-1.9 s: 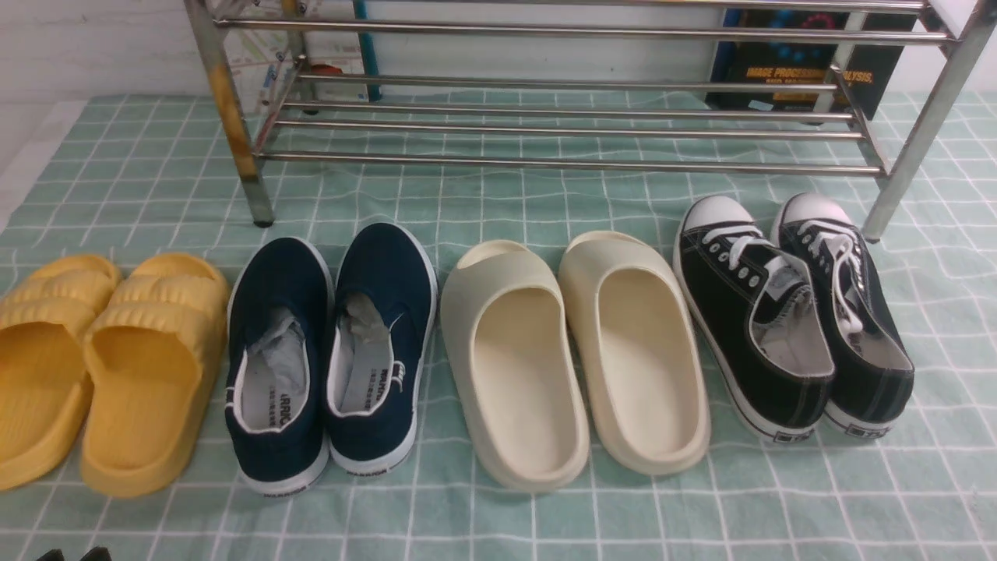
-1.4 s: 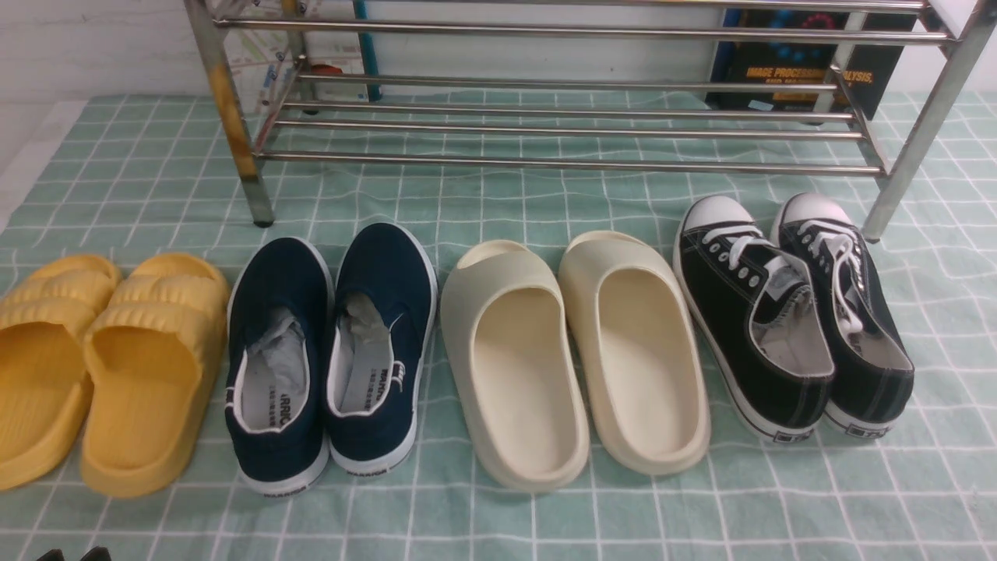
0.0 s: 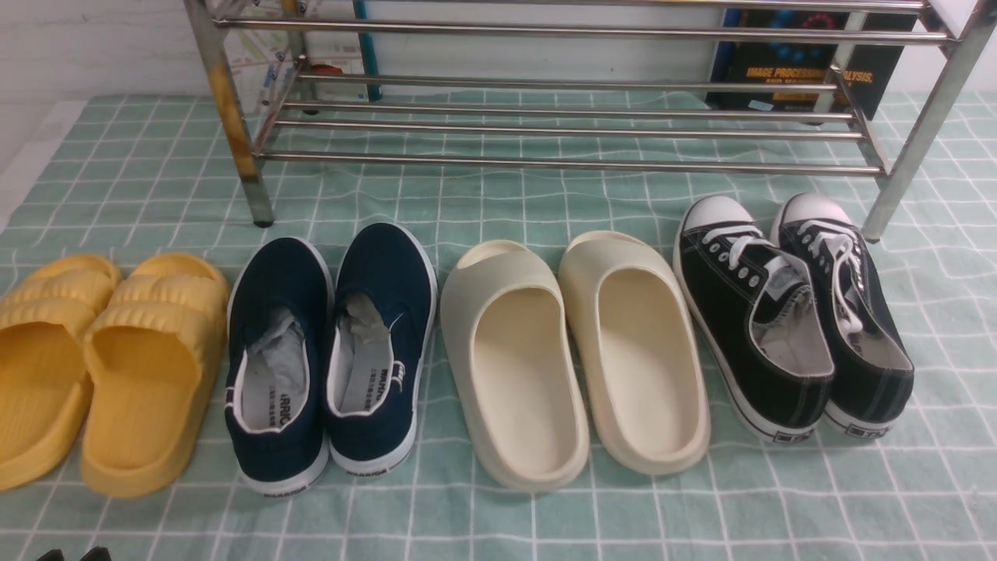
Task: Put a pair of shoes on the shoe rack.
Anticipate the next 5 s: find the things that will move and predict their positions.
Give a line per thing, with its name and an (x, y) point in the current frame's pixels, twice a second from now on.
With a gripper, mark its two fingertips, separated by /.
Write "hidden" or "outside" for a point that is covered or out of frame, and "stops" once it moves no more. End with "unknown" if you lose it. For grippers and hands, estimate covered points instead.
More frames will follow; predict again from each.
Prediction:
black lace-up sneaker: (754, 316) (754, 316) (754, 316) (754, 316) (755, 316) (754, 317) (747, 320) (748, 320) (769, 259) (767, 171) (725, 137)
robot's right gripper: outside outside outside (932, 255)/(932, 255) (747, 371)/(767, 364) (726, 370)/(741, 364) (733, 325)/(770, 312) (711, 380)/(749, 371) (764, 329)/(767, 328) (737, 209)/(739, 209) (697, 173)/(698, 172)

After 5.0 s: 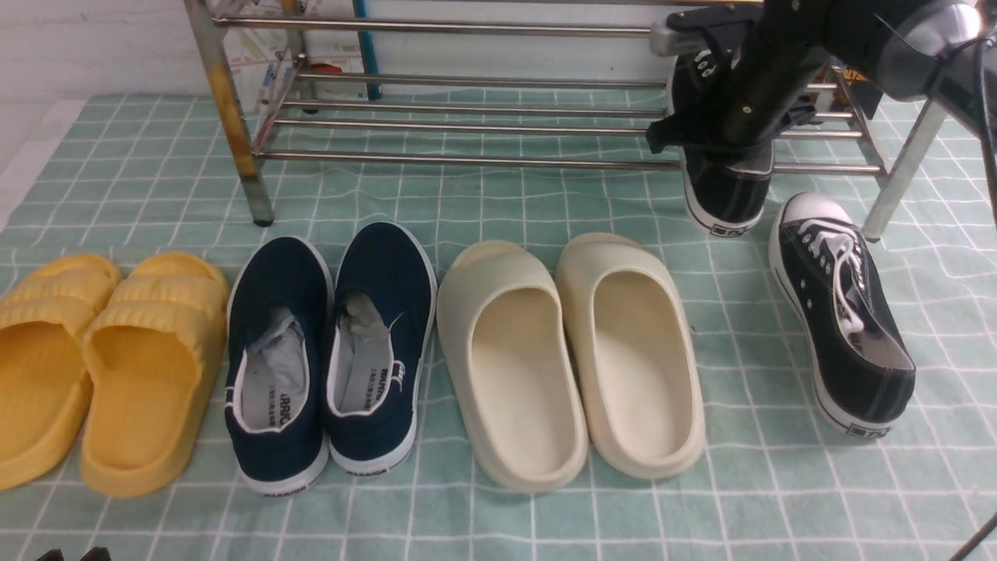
black lace-up sneaker: (843, 313) (843, 313) (843, 313) (843, 313) (874, 258) (893, 203) (864, 176) (835, 148) (821, 136) stops
robot's right gripper: (695, 172)/(697, 172) (683, 161)/(713, 153) (760, 139)/(823, 126) (798, 362)/(844, 352) (860, 370)/(868, 368) (871, 237)/(880, 234) (826, 182)/(834, 182) (798, 180)/(806, 180) (787, 148)/(819, 144) (800, 111)/(847, 108) (913, 85)/(932, 83)

